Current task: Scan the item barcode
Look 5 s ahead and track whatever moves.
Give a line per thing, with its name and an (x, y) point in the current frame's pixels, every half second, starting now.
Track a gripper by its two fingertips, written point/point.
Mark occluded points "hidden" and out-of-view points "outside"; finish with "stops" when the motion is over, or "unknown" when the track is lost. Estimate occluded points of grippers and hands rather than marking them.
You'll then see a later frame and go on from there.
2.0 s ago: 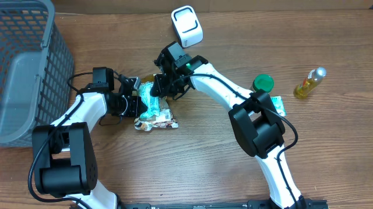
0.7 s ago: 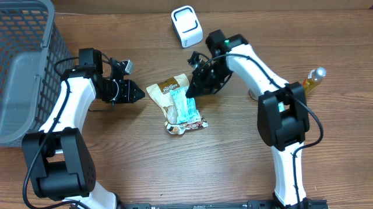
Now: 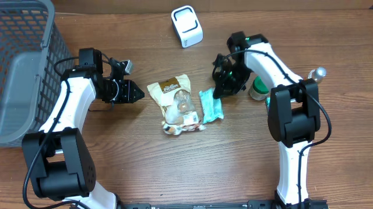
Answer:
teal packet: (211, 105) (182, 114) (180, 109) stops
beige snack pouch with clear window: (175, 105) (154, 107) (149, 108) stops
robot's left gripper: (138, 96)/(142, 95) (138, 96)/(143, 96) (143, 97)/(147, 97) (161, 96)/(162, 96) (173, 101)/(174, 101) (173, 108)/(173, 108) (174, 109)/(174, 109) (175, 109)/(175, 109) (176, 97)/(177, 97) (173, 96)/(174, 96) (171, 101)/(172, 101)
robot's right gripper: (215, 98)/(215, 98) (184, 105)/(184, 105) (182, 100)/(191, 98) (194, 95)/(206, 94) (195, 109)/(196, 109) (191, 111)/(191, 111) (191, 116)/(191, 116) (199, 111)/(199, 111) (195, 97)/(210, 99) (190, 112)/(205, 116) (184, 107)/(195, 112)

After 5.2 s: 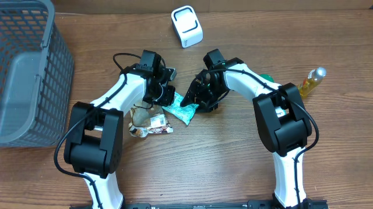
teal packet: (181, 108) (180, 108) (179, 107) (178, 107) (177, 107) (181, 103) (195, 79) hidden (210, 3) (198, 9) hidden
robot's left gripper: (171, 101)/(172, 101) (170, 101)/(171, 101) (170, 101)/(171, 101) (169, 101)/(170, 101) (169, 100)/(172, 100) (155, 63)/(160, 63) (112, 66)/(139, 65) (109, 66)/(136, 65) stops
robot's right gripper: (183, 106)/(192, 111) (184, 104)/(189, 106) (184, 108)/(190, 112) (184, 107)/(187, 109) (185, 108)/(185, 108) (190, 104)/(190, 104) (205, 84)/(205, 84) (209, 27)/(209, 27) outside (200, 14)/(200, 14) (208, 14)/(208, 14)

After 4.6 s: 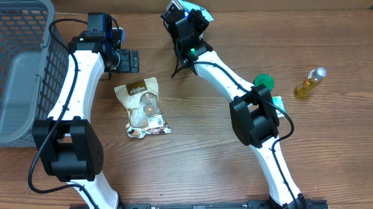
teal packet: (195, 10) hidden (232, 73) (238, 95) (238, 99) stops
robot's right gripper: (200, 14)/(200, 14) (215, 15)/(215, 15) (239, 75)/(239, 75) (240, 93)/(250, 93) (230, 92)/(249, 94) (168, 99)/(185, 97) (144, 97)/(144, 97) (141, 92)/(141, 92) (146, 99)/(146, 99) (149, 101)/(149, 100) (153, 93)/(153, 93)

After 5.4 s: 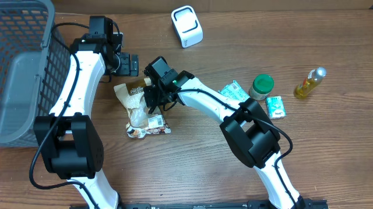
beige snack pouch with clear window: (143, 108) (167, 98) (170, 99) (172, 98) (172, 95) (172, 95) (172, 95) (172, 95) (173, 94) (172, 90) (168, 91)
robot's left gripper: (108, 71)/(135, 70) (108, 71)/(135, 70) (108, 71)/(135, 70) (108, 71)/(135, 70) (108, 71)/(135, 70) (108, 71)/(135, 70) (111, 69)/(138, 67) (140, 92)/(142, 92) (147, 107)/(147, 107) (155, 113)/(155, 113) (158, 92)/(158, 91)
robot's right gripper: (150, 100)/(150, 100) (178, 99)/(180, 99) (183, 98)/(188, 98) (194, 121)/(198, 122) (157, 132)/(162, 131) (183, 92)/(198, 92) (191, 90)/(211, 87) (190, 85)/(212, 78) (185, 82)/(207, 73) (183, 83)/(203, 75) (183, 83)/(204, 77)

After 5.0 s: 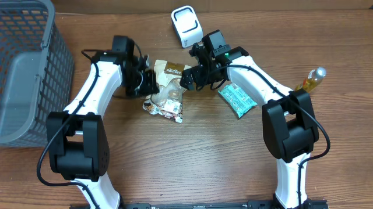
beige snack pouch with clear window: (168, 91) (168, 93) (168, 93) (175, 99) (178, 107) (178, 110) (177, 110) (174, 109) (170, 110) stops
robot's left gripper: (158, 92)/(158, 91) (177, 95)/(178, 95) (176, 85)/(176, 85) (178, 93)/(178, 93) (177, 110)/(180, 111) (159, 107)/(160, 107) (157, 119)/(158, 119) (155, 118)/(156, 118) (154, 117)/(155, 117) stops
robot's right gripper: (183, 83)/(204, 77) (193, 74)/(215, 74) (193, 75)/(215, 75) (199, 73)/(220, 74) (206, 80)/(226, 83) (199, 94)/(218, 95) (190, 107)/(209, 104) (176, 108)/(194, 105) (173, 109)/(189, 108) (172, 113)/(180, 114) (174, 115)/(179, 116)

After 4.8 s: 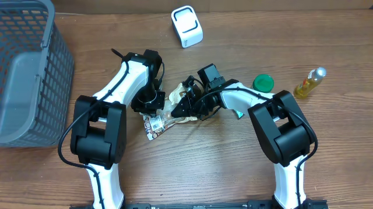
beige snack pouch with clear window: (170, 111) (168, 110) (169, 98) (178, 100) (188, 89) (186, 29) (174, 1) (176, 1) (178, 1) (171, 4) (174, 7)
robot's left gripper: (154, 116)/(154, 116) (145, 97)/(148, 97) (111, 77)/(138, 72) stops
robot's right gripper: (174, 115)/(178, 116) (176, 113)/(180, 114) (178, 99)/(182, 98) (188, 111)/(192, 109) (198, 96)/(203, 94) (202, 35)/(208, 30) (201, 5)/outside outside (192, 4)/outside (186, 15)/(189, 10) (183, 24)/(185, 20)

